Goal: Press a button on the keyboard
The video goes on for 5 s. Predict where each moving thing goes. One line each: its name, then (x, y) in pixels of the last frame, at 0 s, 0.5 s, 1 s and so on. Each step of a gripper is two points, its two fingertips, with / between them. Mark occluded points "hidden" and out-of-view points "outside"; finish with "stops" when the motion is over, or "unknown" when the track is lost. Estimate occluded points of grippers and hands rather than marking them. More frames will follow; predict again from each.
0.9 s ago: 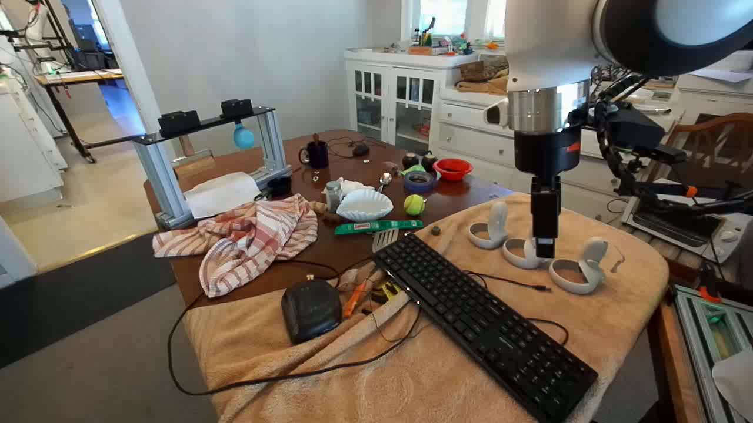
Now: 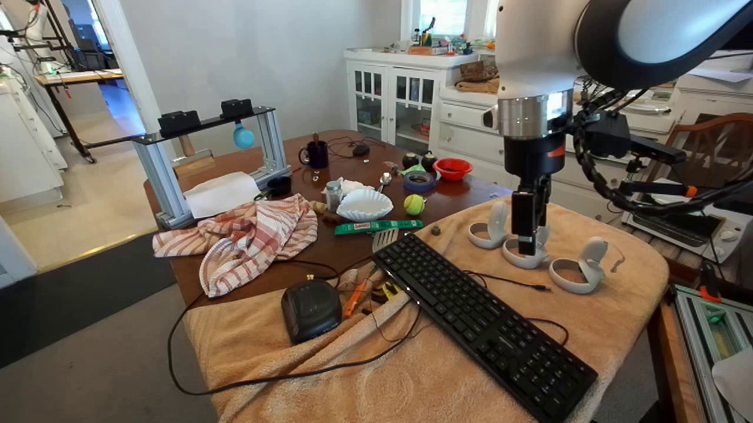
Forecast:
gripper: (537, 225)/(527, 252) (483, 221)/(467, 230) (451, 211)/(451, 211) (434, 208)/(434, 208) (417, 216)/(417, 216) (415, 216)/(415, 216) (412, 216)/(412, 216) (408, 222)/(408, 222) (408, 230)/(408, 230) stops

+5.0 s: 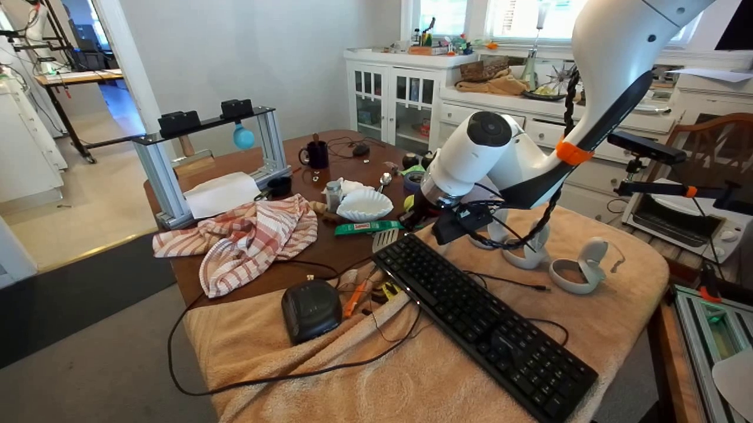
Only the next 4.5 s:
gripper: (408, 229)/(407, 229) (407, 235)/(407, 236) (405, 235)/(405, 235) (402, 236)/(402, 236) (403, 241)/(403, 241) (403, 242)/(403, 242) (402, 224)/(402, 224) (413, 217)/(400, 222) (440, 231)/(413, 247) (456, 230)/(429, 248)

